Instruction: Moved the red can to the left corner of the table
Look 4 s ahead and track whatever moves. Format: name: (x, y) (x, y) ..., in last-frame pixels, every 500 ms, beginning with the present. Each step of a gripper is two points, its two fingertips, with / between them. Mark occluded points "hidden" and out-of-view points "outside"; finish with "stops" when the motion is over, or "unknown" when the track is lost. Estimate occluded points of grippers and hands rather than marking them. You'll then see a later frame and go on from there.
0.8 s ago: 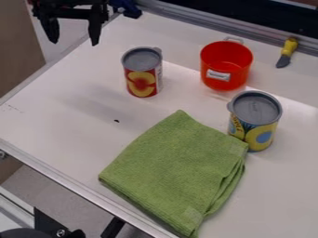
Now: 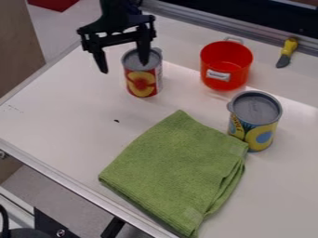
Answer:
red can: (143, 72) (143, 72) (143, 72) (141, 71) (136, 70) (123, 73) (98, 79) (85, 84) (82, 84)
black robot gripper: (105, 73)/(145, 65) (136, 83)/(168, 68) (172, 91)/(192, 70) (164, 83)/(180, 63) (158, 86)/(169, 64) (146, 91)/(154, 68) (122, 96)/(130, 73) (108, 106)/(118, 82) (105, 99)/(124, 77)

